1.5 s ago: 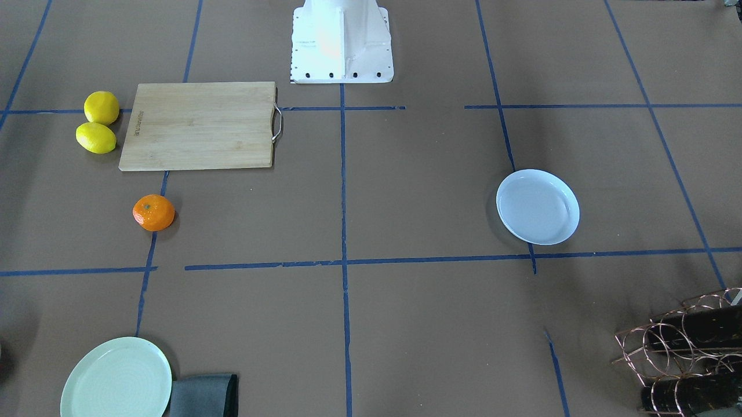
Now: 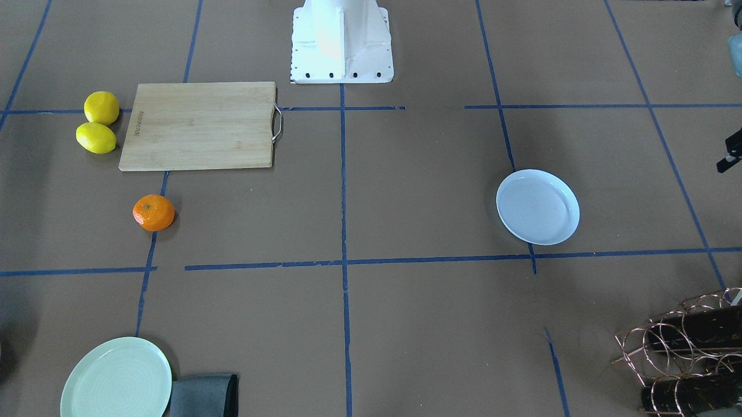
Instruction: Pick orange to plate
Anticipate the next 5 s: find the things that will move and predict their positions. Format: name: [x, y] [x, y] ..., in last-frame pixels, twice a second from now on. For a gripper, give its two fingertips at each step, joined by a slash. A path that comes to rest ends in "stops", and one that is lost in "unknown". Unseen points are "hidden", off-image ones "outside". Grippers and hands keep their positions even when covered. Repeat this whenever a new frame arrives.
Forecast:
pale blue plate: [538, 207] [538, 207] [538, 207] [537, 207] [533, 207] [527, 205] [482, 208] [420, 214] [384, 216] [366, 216] [348, 215]
robot's left gripper: [732, 188]/[688, 174] [654, 200]/[615, 198] [615, 202]/[579, 204] [591, 202]/[558, 205] [577, 204]/[555, 205] [563, 200]/[562, 200] [565, 193]/[564, 193] [469, 200]/[467, 200] [395, 200]/[394, 200] [385, 197]/[380, 199] [410, 202]/[383, 209]
robot's right gripper: outside outside outside outside outside outside outside outside [52, 184]/[3, 187] [89, 183]/[41, 186] [117, 188]/[69, 190]

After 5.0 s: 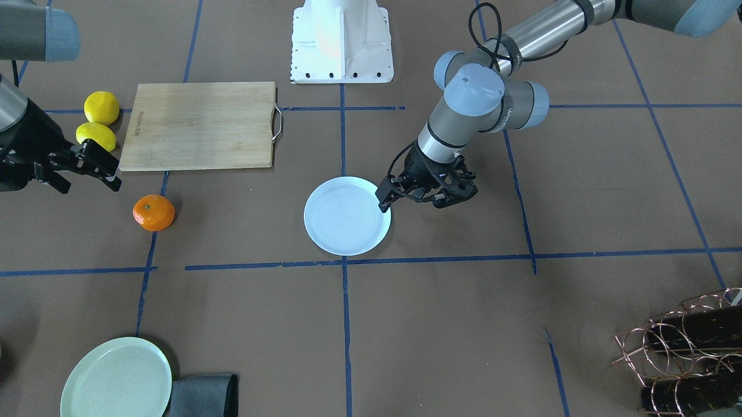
orange: [153, 213] [153, 213] [153, 213] [153, 213] [155, 213] [181, 210] [225, 208] [283, 206] [309, 207] [334, 207] [345, 209]
robot's left gripper: [412, 202]/[384, 210] [450, 206]/[414, 214] [469, 205]/[432, 213] [471, 205]/[434, 213] [475, 204]/[438, 212] [482, 204]/[445, 210] [532, 192]/[487, 187] [568, 187]/[523, 181] [607, 184]/[562, 179] [647, 184]/[600, 179] [679, 184]/[630, 179]
robot's right gripper: [120, 188]/[72, 191] [151, 202]/[105, 206] [165, 209]/[121, 214] [173, 208]/[130, 213] [176, 208]/[135, 213] [187, 207]/[152, 213] [246, 200]/[213, 206] [312, 206]/[279, 211] [348, 212]/[315, 216] [361, 205]/[322, 210] [356, 206]/[313, 210]

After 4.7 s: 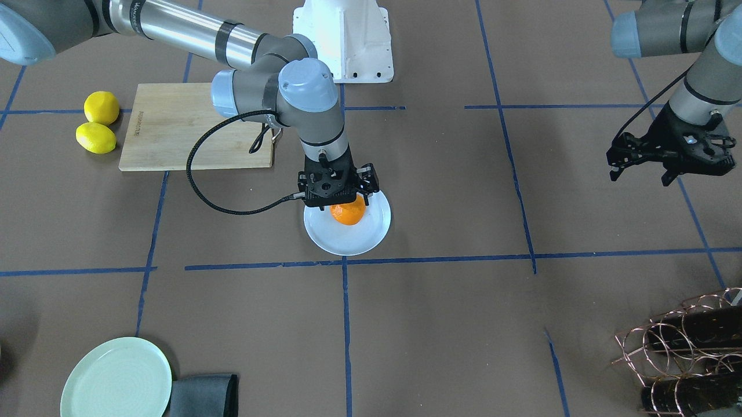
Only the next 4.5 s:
robot's left gripper: [667, 183]/[618, 178] [699, 185]/[648, 180] outside/[715, 170] outside outside stops
robot's right gripper: [363, 204]/[322, 209] [331, 203]/[285, 206] [222, 182]/[170, 189] [86, 180]/[26, 192] outside outside outside stops

